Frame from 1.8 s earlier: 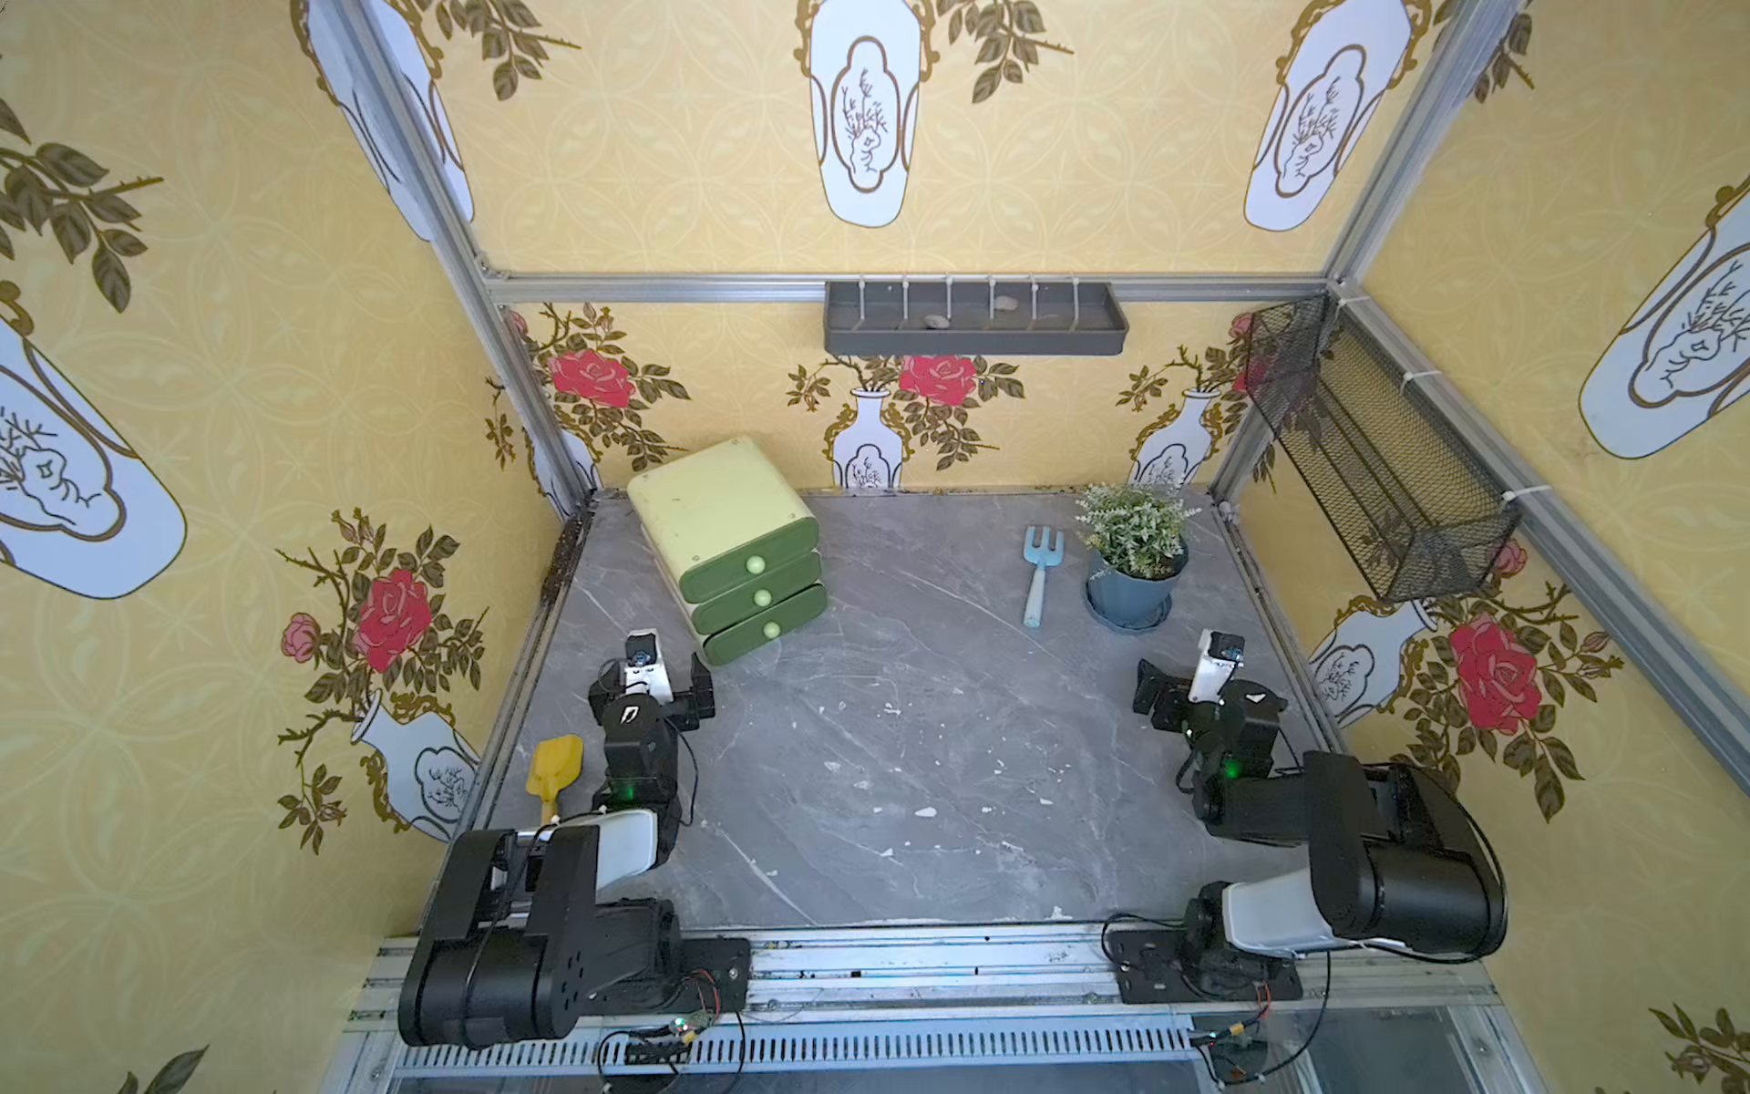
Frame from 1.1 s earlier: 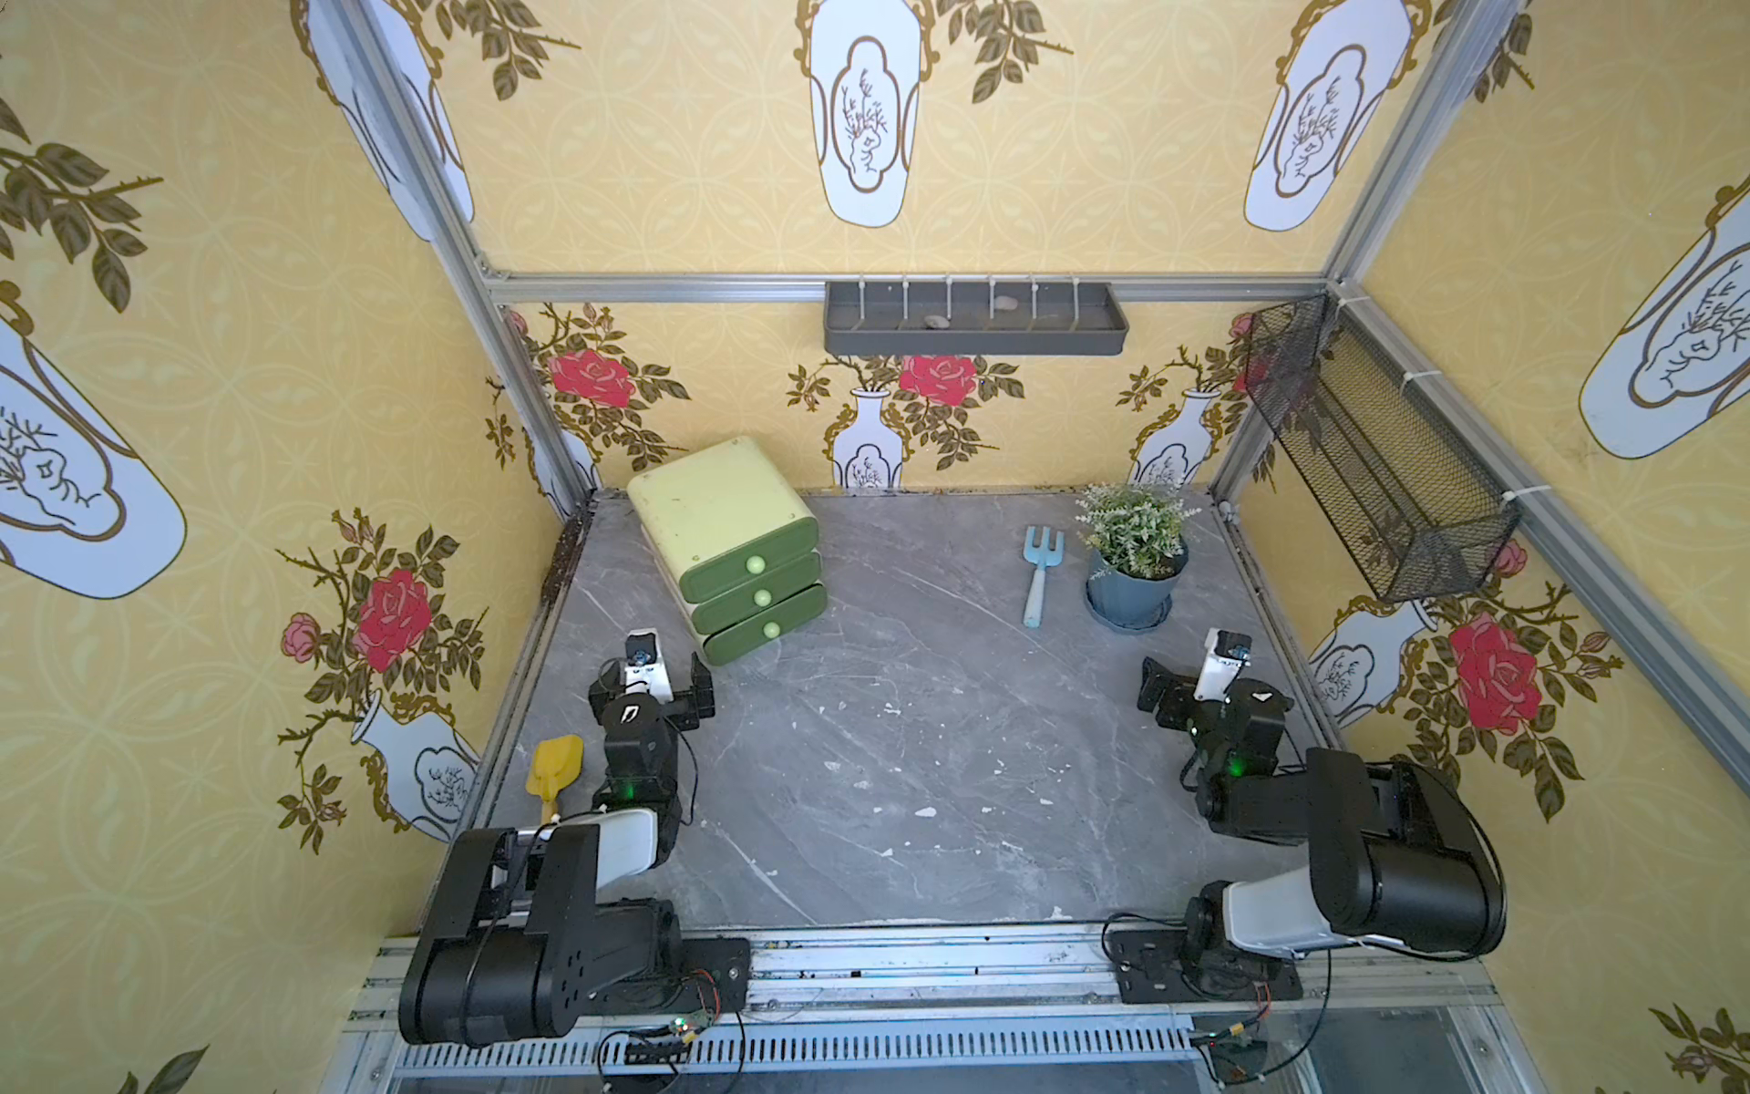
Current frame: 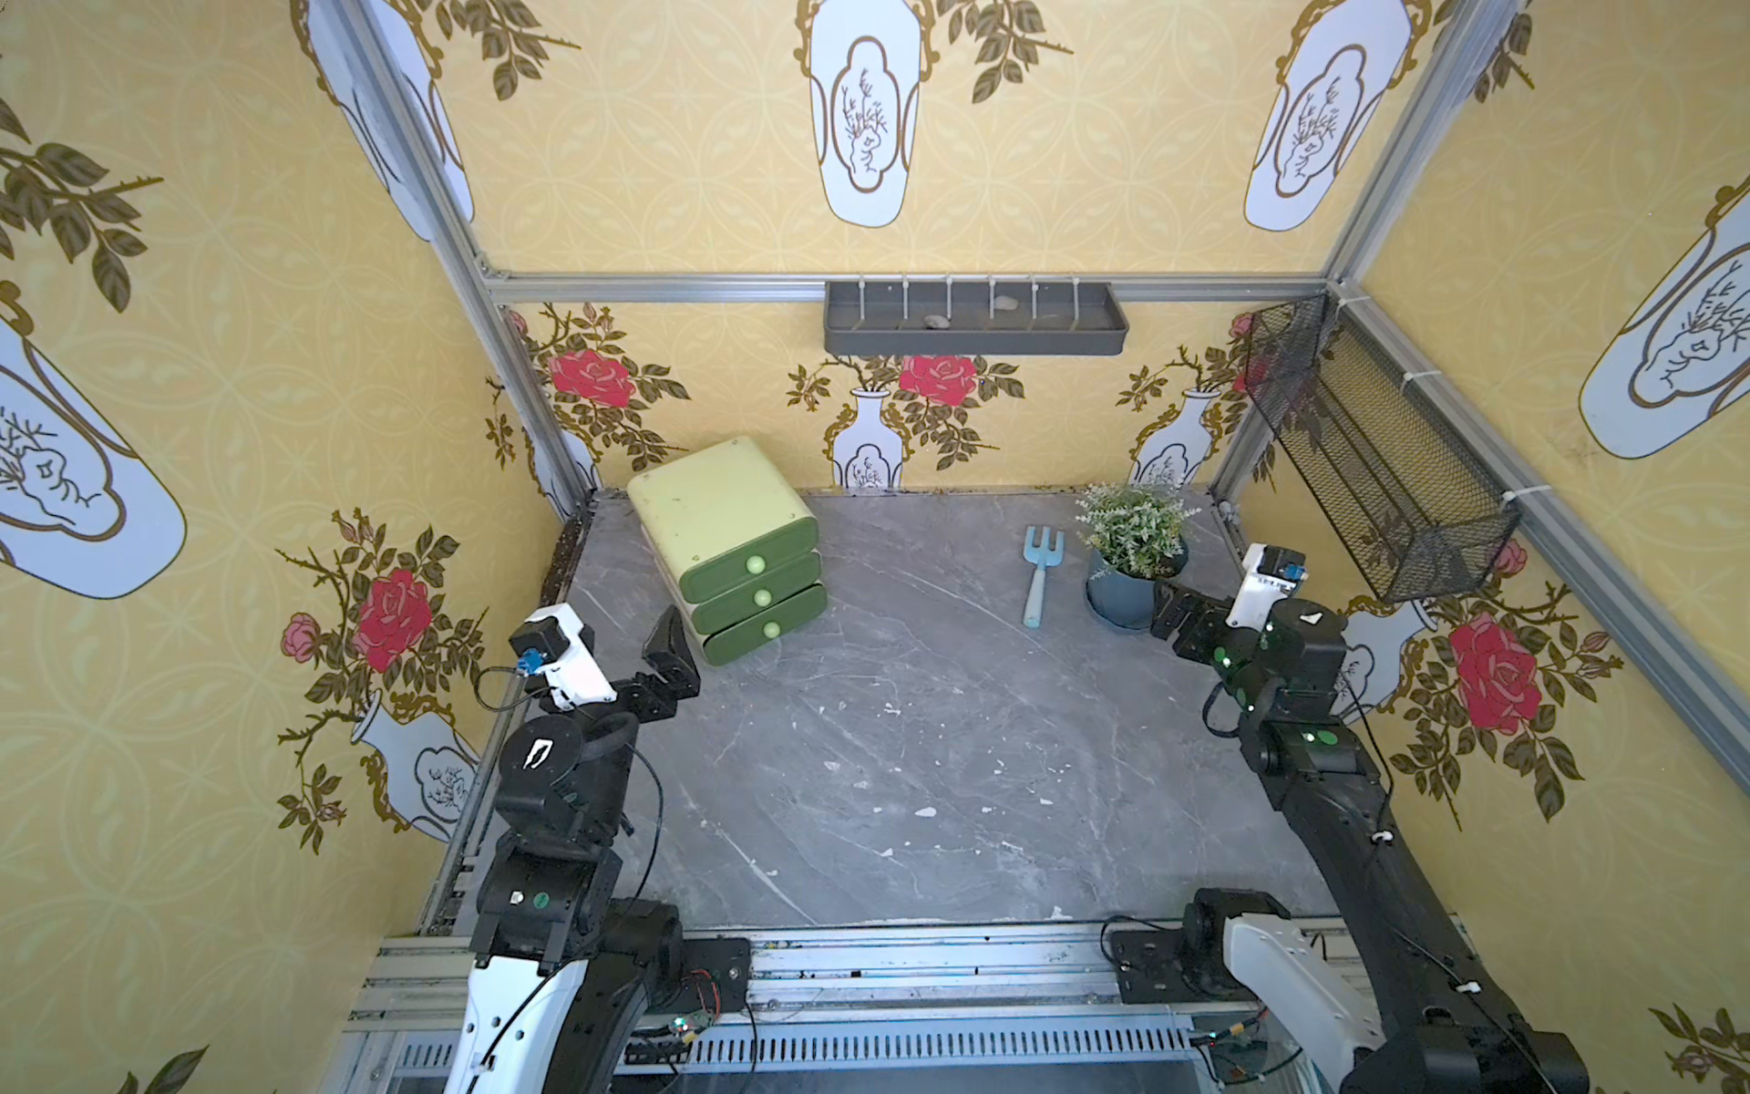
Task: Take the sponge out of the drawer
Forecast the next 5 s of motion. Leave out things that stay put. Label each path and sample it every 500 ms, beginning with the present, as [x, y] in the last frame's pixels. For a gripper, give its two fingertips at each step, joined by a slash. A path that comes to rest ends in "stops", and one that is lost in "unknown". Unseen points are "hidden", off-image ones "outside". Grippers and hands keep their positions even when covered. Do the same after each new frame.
robot's left gripper: [594, 626]/[677, 609] [661, 628]/[740, 638] [637, 604]/[711, 594] [615, 634]/[671, 603] stops
robot's right gripper: [1156, 582]/[1221, 601] [1001, 583]/[1060, 577] [833, 595]/[892, 571] [780, 573]/[830, 567] [763, 568]/[794, 584] [754, 566]/[774, 584] [752, 562]/[766, 577] [752, 560]/[762, 573] [749, 558]/[757, 570] [750, 561]/[755, 570] [756, 571]/[761, 581]

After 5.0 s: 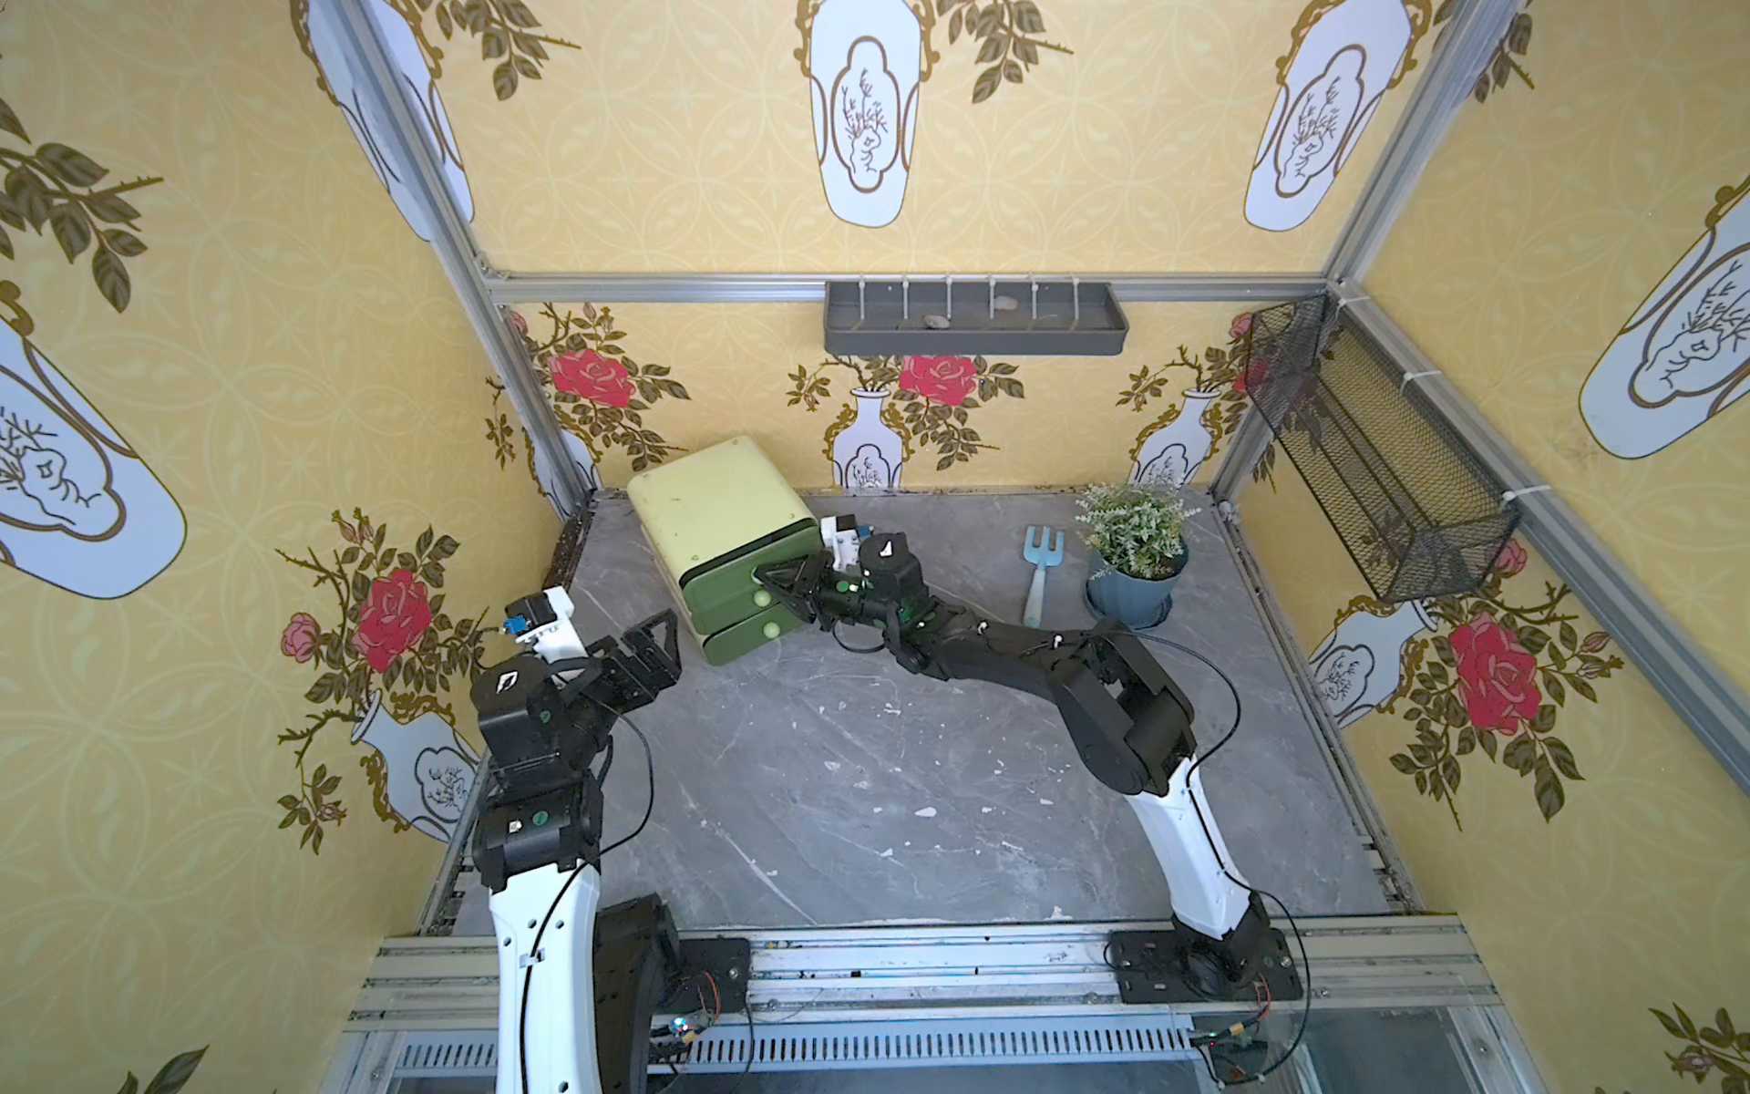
robot's right gripper: [756, 571]/[761, 581] [767, 589]/[772, 598] [775, 610]/[780, 619] [782, 626]/[787, 634] [781, 627]/[786, 637] [778, 625]/[789, 645] [777, 620]/[793, 646] [800, 619]/[827, 640] [784, 566]/[845, 562] [755, 575]/[822, 549] [748, 596]/[810, 565]

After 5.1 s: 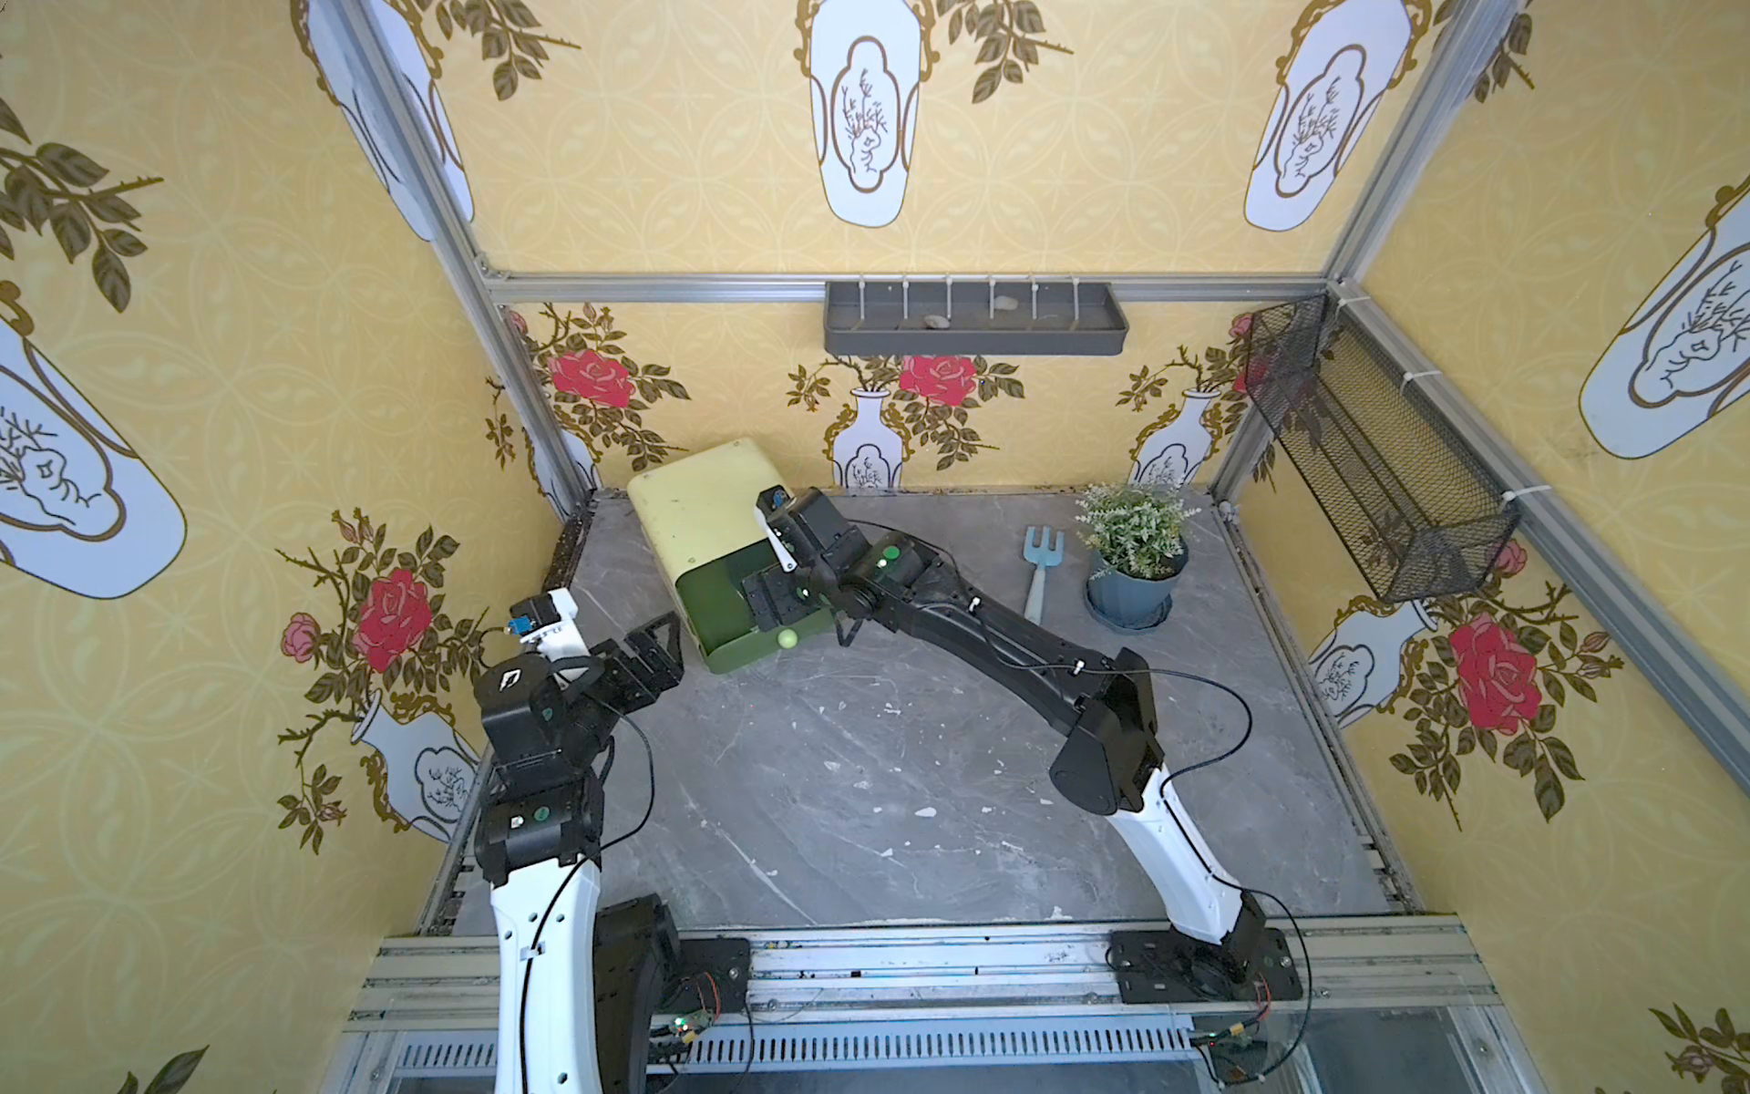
green and yellow sponge: [763, 580] [763, 580] [763, 580] [763, 578] [765, 569] [763, 551] [781, 537] [881, 553] [1009, 621] [1055, 684] [1054, 698]
robot's right gripper: [747, 598]/[808, 567] [736, 600]/[795, 568] [735, 595]/[787, 564] [746, 579]/[778, 560] [753, 576]/[777, 563] [751, 566]/[774, 555] [766, 549]/[786, 539] [866, 566]/[884, 559] [994, 628]/[1010, 627] [1041, 688]/[1055, 689] [1035, 706]/[1055, 708]

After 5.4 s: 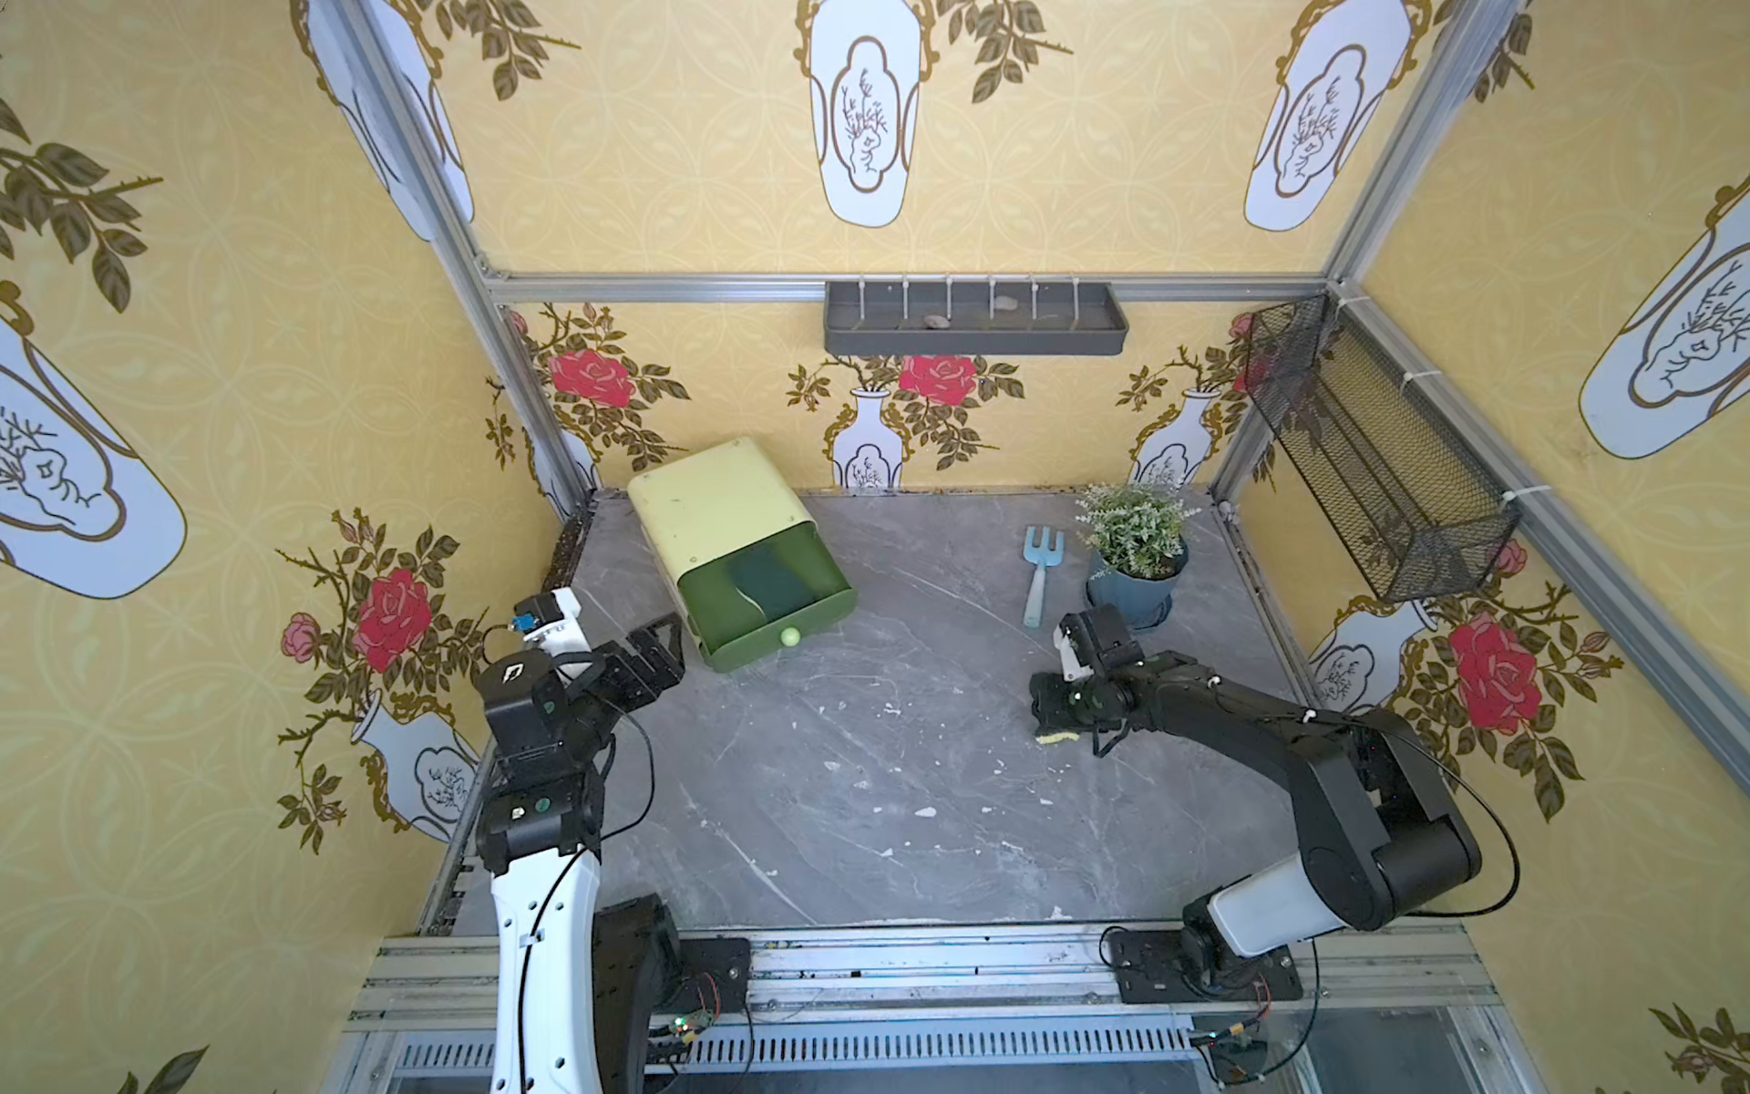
robot's right gripper: [1034, 710]/[1063, 712] [1028, 710]/[1074, 712] [1023, 697]/[1074, 698] [986, 722]/[1039, 716] [985, 734]/[1039, 727] [979, 730]/[1032, 720] [949, 765]/[1005, 748] [963, 778]/[1020, 763] [968, 770]/[1026, 758] [910, 677]/[966, 663] [818, 602]/[875, 574]

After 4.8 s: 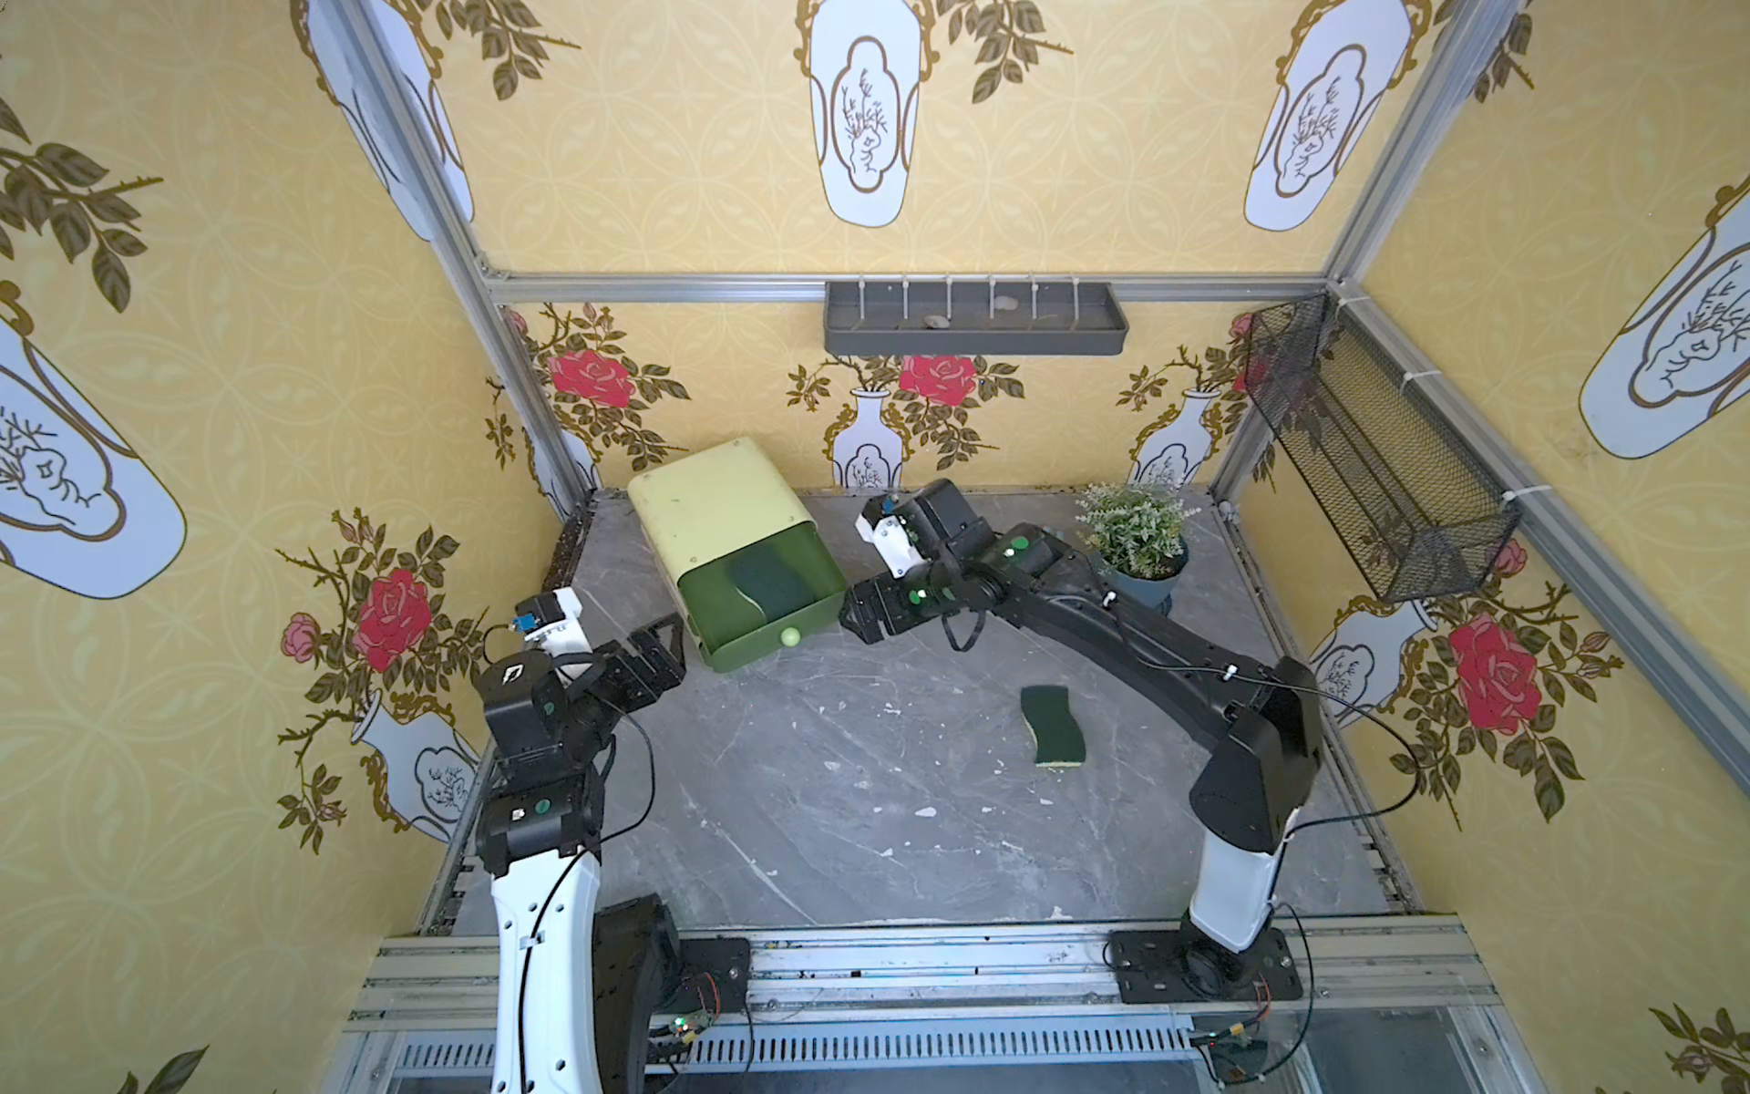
robot's left gripper: [620, 644]/[678, 618] [620, 643]/[679, 618] [620, 643]/[679, 618] [640, 595]/[707, 574] [722, 572]/[795, 551] [733, 581]/[805, 553] [734, 596]/[803, 569] [733, 602]/[800, 576] [726, 603]/[791, 575] [737, 597]/[786, 575] [744, 584]/[771, 572]
robot's right gripper: [842, 619]/[898, 595] [789, 590]/[844, 557] [773, 589]/[826, 556] [817, 586]/[875, 550] [933, 608]/[998, 580] [970, 624]/[1033, 604] [971, 639]/[1031, 619] stops

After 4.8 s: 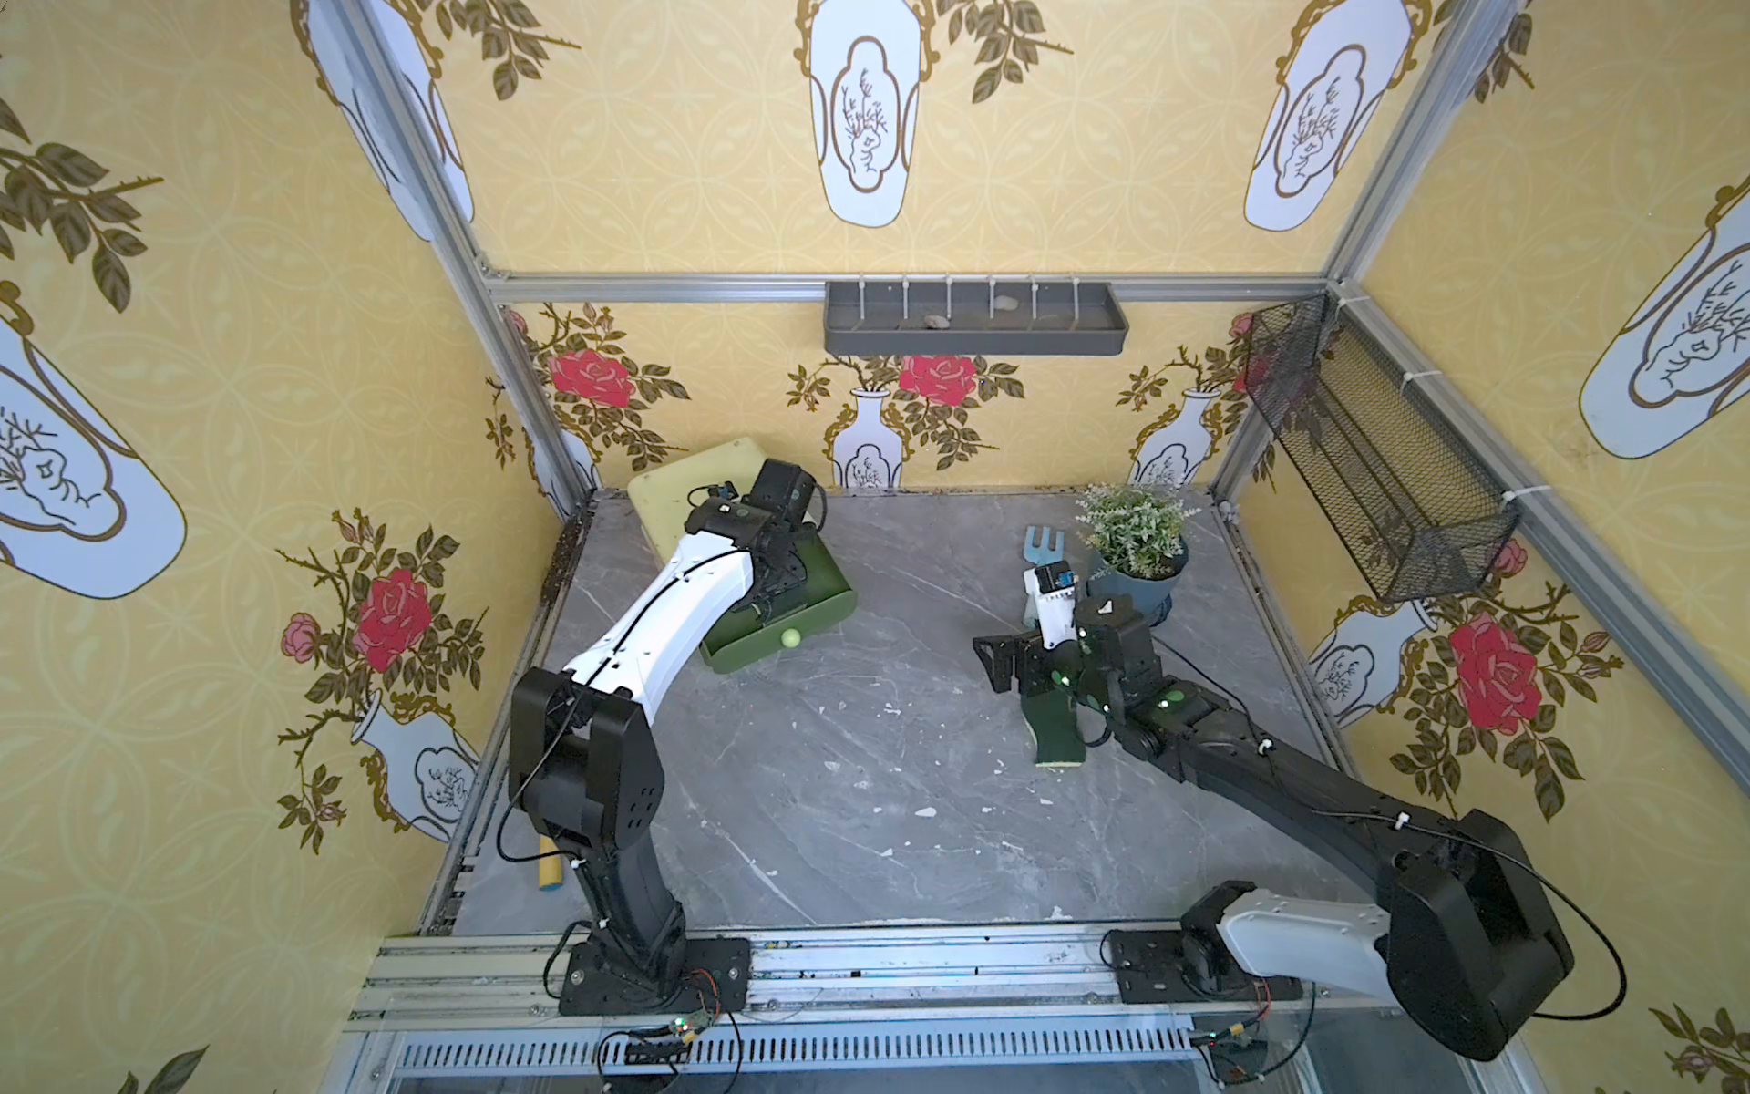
green and yellow sponge: [768, 580] [768, 578] [768, 577] [766, 572] [779, 565] [854, 592] [959, 664] [1032, 734] [1071, 782] [1080, 801] [1082, 809]
robot's left gripper: [742, 591]/[777, 575] [749, 581]/[764, 574] [755, 574]/[758, 573] [755, 567]/[758, 565] [754, 554]/[757, 552] [827, 568]/[830, 566] [944, 657]/[946, 656] [1010, 721]/[1013, 719] [1050, 771]/[1053, 769] [1056, 793]/[1058, 791] [1053, 811]/[1055, 809]
robot's right gripper: [975, 643]/[1034, 626] [975, 643]/[1033, 626] [976, 642]/[1035, 625] [978, 639]/[1037, 623] [981, 638]/[1041, 624] [1024, 619]/[1085, 618] [1092, 608]/[1144, 631] stops

